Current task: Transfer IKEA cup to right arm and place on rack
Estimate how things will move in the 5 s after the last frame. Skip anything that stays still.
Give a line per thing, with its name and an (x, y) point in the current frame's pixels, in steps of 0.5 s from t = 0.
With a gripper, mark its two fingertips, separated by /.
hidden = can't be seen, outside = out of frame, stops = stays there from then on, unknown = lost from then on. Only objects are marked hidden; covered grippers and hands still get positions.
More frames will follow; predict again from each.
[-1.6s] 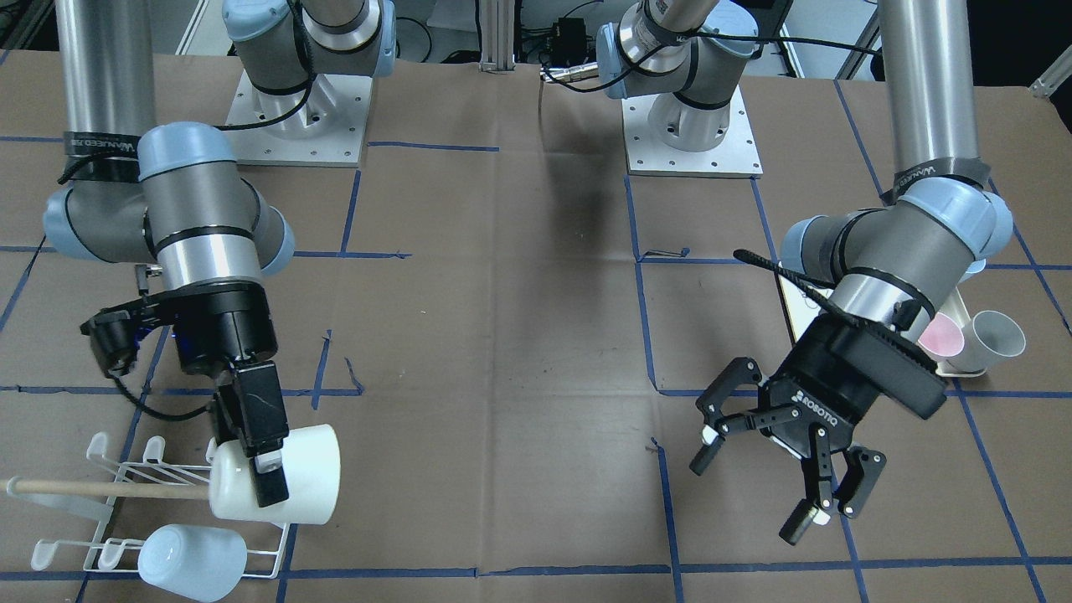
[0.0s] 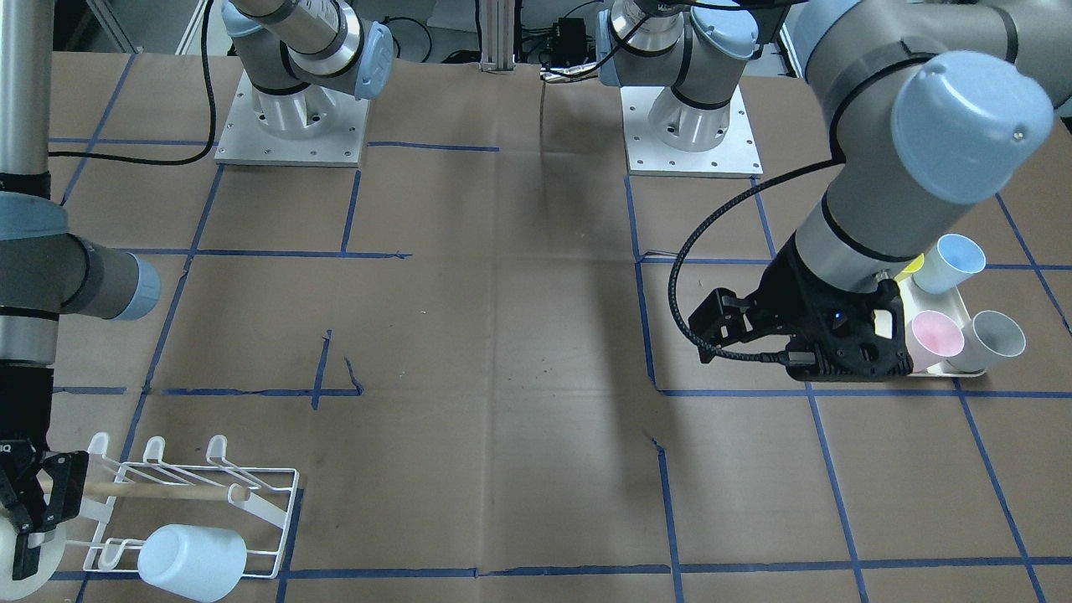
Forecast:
white plastic cup: (22, 558) (34, 558) (47, 558) (59, 558) (76, 558) stops
robot's left gripper: (784, 335)/(705, 335) (761, 284)/(685, 283) (752, 270)/(672, 271) (770, 266)/(689, 263) (766, 268)/(685, 262) (769, 270)/(690, 264) stops
robot's right gripper: (12, 583)/outside (16, 587)/outside (33, 581)/outside (44, 575)/outside (31, 575)/outside outside (10, 481)/outside (200, 359)/(122, 371) (276, 278)/(197, 285) (288, 256)/(204, 254) (306, 242)/(220, 242)

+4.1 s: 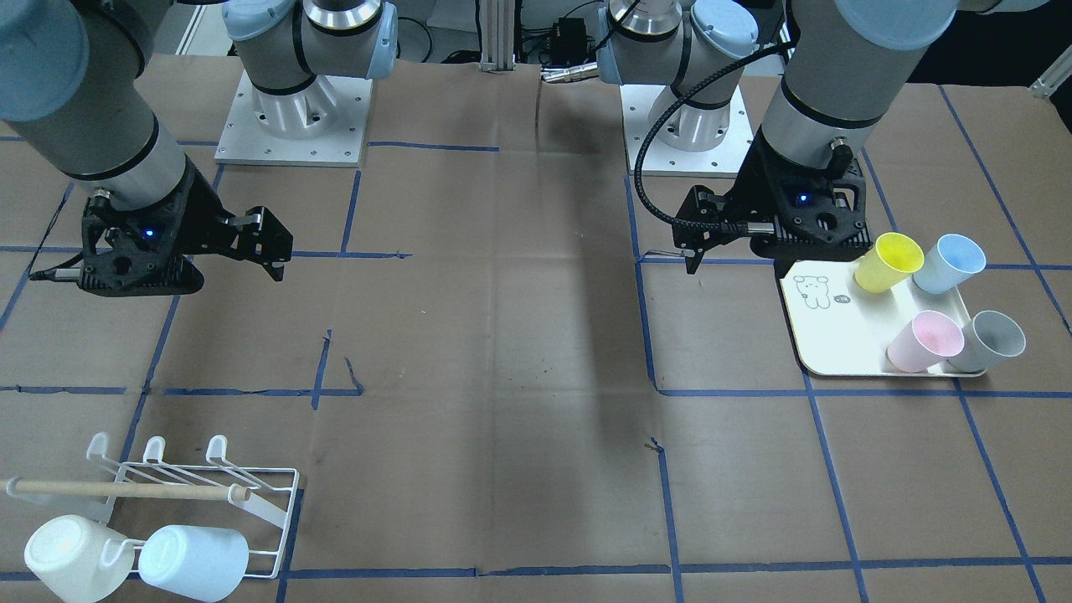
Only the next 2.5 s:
robot's right gripper: (278, 274)/(198, 278) (294, 249)/(208, 248) (306, 242)/(220, 241) stops

